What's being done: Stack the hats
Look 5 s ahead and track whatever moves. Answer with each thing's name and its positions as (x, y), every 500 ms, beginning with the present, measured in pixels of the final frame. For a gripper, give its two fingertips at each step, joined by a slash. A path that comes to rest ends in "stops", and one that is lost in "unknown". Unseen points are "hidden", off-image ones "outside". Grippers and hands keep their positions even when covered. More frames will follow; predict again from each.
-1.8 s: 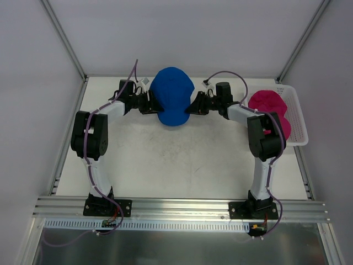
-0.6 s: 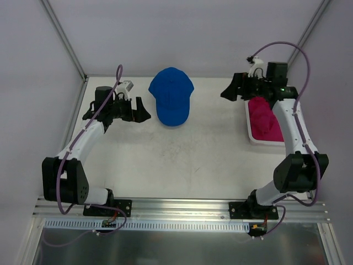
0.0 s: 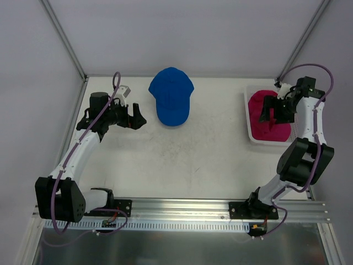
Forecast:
pink cap: (270, 115) (269, 116) (262, 107) (252, 98) (229, 91) (216, 97) (205, 102) (197, 108) (199, 100) (204, 99) (202, 108)
robot's left gripper: (131, 116)/(146, 121) (131, 114)/(146, 119) (133, 110)/(148, 115) (164, 103)/(174, 113) (186, 107)/(195, 109) (194, 107)/(202, 108) (200, 113)/(200, 113) (193, 119)/(193, 118) (194, 106)/(194, 105) (192, 109)/(193, 96) (173, 111)/(175, 115)
robot's right gripper: (259, 122)/(275, 123) (262, 129)/(264, 129) (272, 105)/(272, 105) (268, 80)/(268, 80) (240, 75)/(240, 75) (223, 79)/(223, 79) (218, 81)/(223, 81) (231, 132)/(248, 112) (210, 138)/(221, 115) (217, 103)/(217, 102) (224, 112)/(224, 112)

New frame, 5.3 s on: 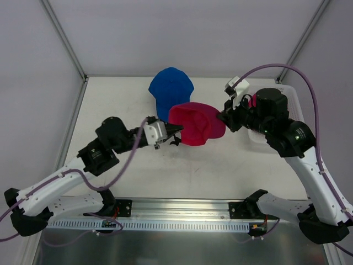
pink cap: (196, 123) (185, 129) (185, 126) (201, 89) (193, 48) (180, 38) (174, 58) (172, 72) (171, 81) (171, 88) (172, 91)
robot's left gripper: (184, 126)/(184, 128) (193, 124)/(193, 125) (191, 114)/(193, 129) (173, 102)/(185, 127) (133, 74)/(156, 87) (112, 85)/(136, 88) (113, 87)/(136, 90) (114, 89)/(137, 91) (116, 89)/(138, 92) (118, 90)/(141, 93) (124, 96)/(143, 96)
robot's right gripper: (218, 115)/(218, 115) (209, 119)/(209, 119) (208, 117)/(208, 117) (222, 86)/(222, 86) (214, 51)/(214, 51) (191, 51)/(191, 51) (183, 77)/(183, 77) (183, 87)/(183, 87) (181, 99)/(181, 99) (180, 112)/(182, 104) (182, 124)/(187, 108)

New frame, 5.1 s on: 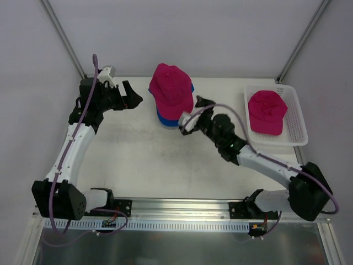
robot's left gripper: (126, 100)/(143, 98) (144, 112)/(153, 109) (153, 112)/(162, 110) (157, 106)/(164, 103) (160, 103)/(161, 102) (159, 95)/(160, 94) (158, 97)/(160, 96) (157, 104)/(158, 103) (156, 107)/(158, 106) (142, 103)/(151, 103) (140, 69)/(149, 69)
robot's right gripper: (187, 114)/(196, 96) (200, 104)/(207, 101) (192, 103)/(199, 102) (189, 102)/(195, 102) (190, 100)/(191, 100) (191, 95)/(192, 95) (191, 99)/(192, 99) (189, 106)/(190, 106) (188, 108)/(189, 109) (204, 93)/(210, 95) (197, 66)/(205, 67)

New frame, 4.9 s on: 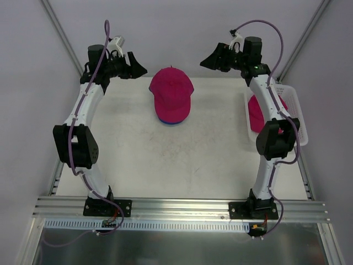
pink cap: (268, 113) (268, 113) (268, 113) (268, 113) (268, 113) (268, 113) (267, 113) (267, 111) (270, 84) (252, 78) (224, 90)
robot's left gripper: (137, 70)/(147, 71) (157, 73)/(166, 72) (155, 71)/(165, 70) (145, 74)/(156, 72) (136, 59)/(149, 59) (131, 94)/(146, 99) (130, 97)/(145, 102) (128, 96)/(143, 100) (127, 89)/(143, 94) (140, 86)/(154, 98) (187, 77)/(191, 101)
robot's right gripper: (201, 64)/(209, 66) (186, 74)/(191, 75) (181, 79)/(186, 79) (196, 69)/(209, 71) (226, 73)/(242, 72) (265, 108)/(278, 108) (263, 113)/(273, 114) (266, 117)/(266, 117) (278, 77)/(278, 77) (260, 69)/(260, 69) (226, 82)/(226, 82)

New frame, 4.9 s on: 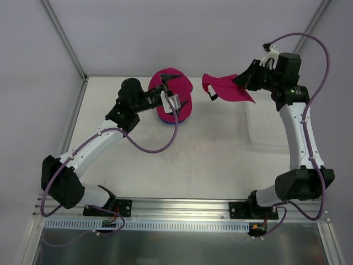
pink cap: (227, 88) (210, 96) (193, 102) (186, 102) (185, 105) (190, 101) (186, 99) (178, 105) (179, 102) (184, 60) (176, 32)
robot's left gripper: (182, 75)/(188, 100) (198, 89)/(198, 111) (198, 98)/(198, 99) (176, 79)/(176, 79) (179, 90)/(179, 91) (166, 89)/(170, 94) (180, 107)/(180, 108) (183, 101)/(184, 102) (177, 95)/(183, 109) (148, 81)/(165, 101) (133, 76)/(152, 85)
robot's right gripper: (234, 80)/(234, 80) (210, 88)/(211, 88) (195, 89)/(204, 89) (218, 79)/(233, 70) (201, 93)/(212, 81) (208, 82)/(208, 82) (202, 82)/(202, 82) (194, 88)/(194, 88) (196, 84)/(196, 84) (201, 50)/(201, 50) (182, 36)/(183, 35)

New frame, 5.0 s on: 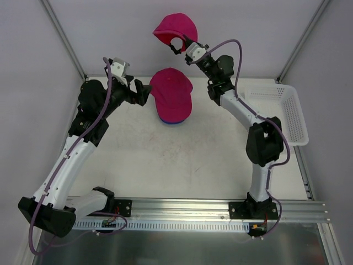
pink cap: (176, 32) (164, 46) (168, 69) (170, 71) (172, 74) (172, 79) stops
robot's left gripper: (133, 76)/(152, 85) (129, 76)/(148, 84) (130, 77)/(148, 84) (132, 78)/(150, 86) (139, 84)/(156, 91) (143, 91)/(158, 98) (143, 96)/(158, 102) (142, 98)/(152, 96) (149, 97)/(155, 92) (150, 94)/(156, 89) (154, 93)/(158, 89)
robot's right gripper: (182, 36)/(182, 35) (173, 56)/(174, 56) (174, 74)/(174, 74) (177, 76)/(177, 75) (178, 84)/(178, 83) (177, 94)/(177, 91) (179, 110)/(181, 103) (189, 103)/(197, 85) (201, 85)/(212, 76) (191, 90)/(197, 94) (184, 90)/(189, 96)

